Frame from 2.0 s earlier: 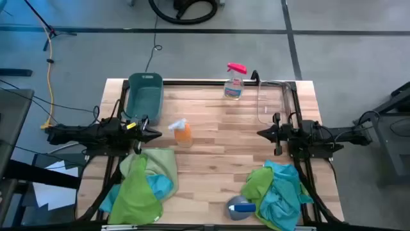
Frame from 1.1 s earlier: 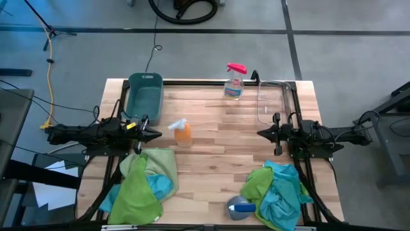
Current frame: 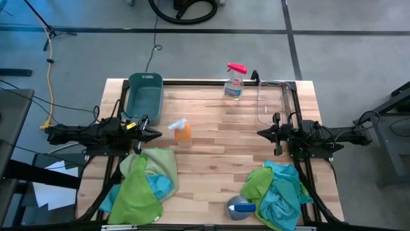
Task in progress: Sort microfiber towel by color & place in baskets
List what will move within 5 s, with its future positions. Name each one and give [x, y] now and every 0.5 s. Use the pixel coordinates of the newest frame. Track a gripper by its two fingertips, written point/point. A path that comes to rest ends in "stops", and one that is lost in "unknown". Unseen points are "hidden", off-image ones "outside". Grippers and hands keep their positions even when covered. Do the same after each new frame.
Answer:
bright green microfiber towel: [136, 196] [136, 196] [136, 196] [136, 196] [136, 196] [136, 196] [136, 196] [136, 196] [135, 195] [134, 177] [136, 136]
robot's left gripper: [162, 135]/[162, 135] [160, 133]/[160, 133] [153, 122]/[152, 124] [158, 166]/[155, 172] [128, 186]/[126, 192] [124, 191]/[127, 196] [123, 189]/[126, 194] [124, 192]/[125, 193] [127, 196]/[127, 196] [137, 182]/[137, 182] [138, 128]/[138, 128]

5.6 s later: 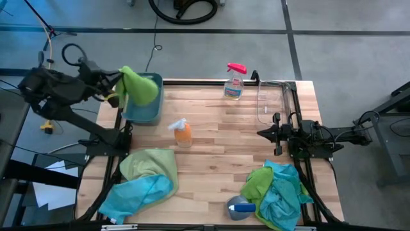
bright green microfiber towel: [138, 87] [142, 87] [146, 87] [148, 88] [148, 89] [146, 101] [144, 107] stops
robot's left gripper: [125, 73]/[125, 73] [142, 84]/[142, 84] [132, 67]/[132, 67] [127, 61]/[127, 61] [132, 67]/[132, 67] [134, 94]/[134, 94] [144, 114]/[144, 114] [141, 112]/[141, 112] [141, 105]/[142, 112] [158, 98]/[161, 104] [158, 108]/[156, 116]

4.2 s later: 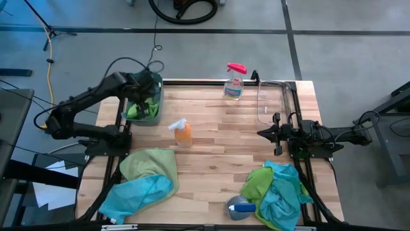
teal microfiber towel: [286, 198] [286, 198] [286, 198] [286, 198] [286, 198] [286, 198] [286, 198] [286, 198] [286, 198] [285, 197] [285, 187]
robot's left gripper: [142, 98]/[145, 106] [162, 99]/[164, 106] [163, 113]/[159, 120] [177, 115]/[173, 123] [177, 111]/[175, 118] [177, 115]/[174, 122] [177, 120]/[173, 128] [177, 126]/[174, 133] stops
robot's right gripper: [257, 133]/[257, 133] [257, 133]/[257, 133] [257, 133]/[257, 133] [257, 130]/[257, 130] [257, 129]/[257, 129] [287, 105]/[287, 105] [255, 110]/[255, 110] [274, 159]/[279, 154] [280, 189]/[283, 183] [276, 188]/[280, 181] [281, 186]/[282, 186]

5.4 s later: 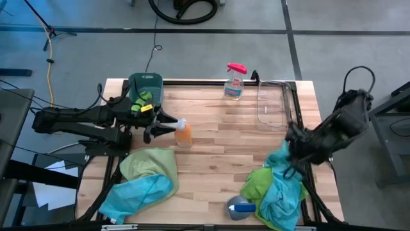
teal microfiber towel: [284, 166] [239, 136] [218, 134] [213, 137] [198, 123] [160, 90] [186, 104] [204, 115] [208, 120] [226, 116] [266, 110]
robot's left gripper: [178, 122]/[176, 130] [185, 115]/[183, 125] [210, 123]/[208, 135] [217, 131]/[214, 141] [203, 124]/[203, 124] [157, 85]/[157, 85] [190, 100]/[190, 100] [212, 115]/[212, 115] [212, 114]/[212, 118] [187, 107]/[188, 115] [166, 95]/[168, 103]
robot's right gripper: [287, 158]/[287, 158] [246, 132]/[246, 132] [215, 130]/[215, 130] [212, 129]/[212, 129] [215, 128]/[216, 118] [225, 113]/[229, 100] [220, 112]/[223, 100] [205, 120]/[208, 107] [205, 115]/[205, 113] [228, 108]/[228, 107] [270, 99]/[270, 99]

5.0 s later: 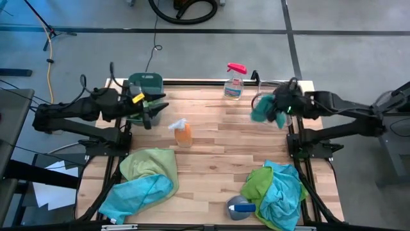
teal microfiber towel: [266, 110] [282, 98] [278, 103] [275, 108] [271, 114] stops
robot's left gripper: [166, 95]/[168, 103] [165, 89]/[167, 97] [166, 90]/[168, 98] [166, 90]/[168, 98] [166, 90]/[168, 98] [168, 98]/[168, 105] [170, 105]/[170, 113] [171, 143]/[169, 149] [140, 180]/[142, 187] [136, 185]/[140, 192] [136, 190]/[136, 190]
robot's right gripper: [270, 99]/[270, 99] [276, 87]/[276, 87] [270, 104]/[270, 104] [270, 112]/[272, 108] [267, 106]/[273, 97] [240, 118]/[242, 112] [221, 131]/[220, 119] [220, 130]/[220, 116] [219, 123]/[220, 109] stops

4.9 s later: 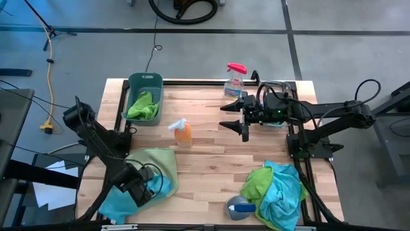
light blue microfiber towel: [135, 196] [143, 182] [174, 155] [196, 140] [202, 137] [203, 136] [210, 135] [223, 131] [235, 128] [244, 116] [273, 89]
robot's left gripper: [137, 189]/[137, 189] [139, 180]/[139, 180] [172, 148]/[172, 148] [196, 136]/[196, 136] [200, 129]/[200, 129] [201, 128]/[201, 128] [203, 128]/[203, 128] [196, 126]/[195, 132] [166, 108]/[167, 115] [168, 105]/[169, 112] [169, 104]/[170, 111]
robot's right gripper: [219, 123]/[220, 110] [219, 123]/[220, 109] [216, 129]/[216, 114] [205, 136]/[205, 119] [206, 131]/[207, 115] [204, 136]/[204, 120] [205, 128]/[205, 127] [208, 127]/[208, 127] [237, 117]/[237, 116] [251, 109]/[252, 108] [279, 72]/[279, 72]

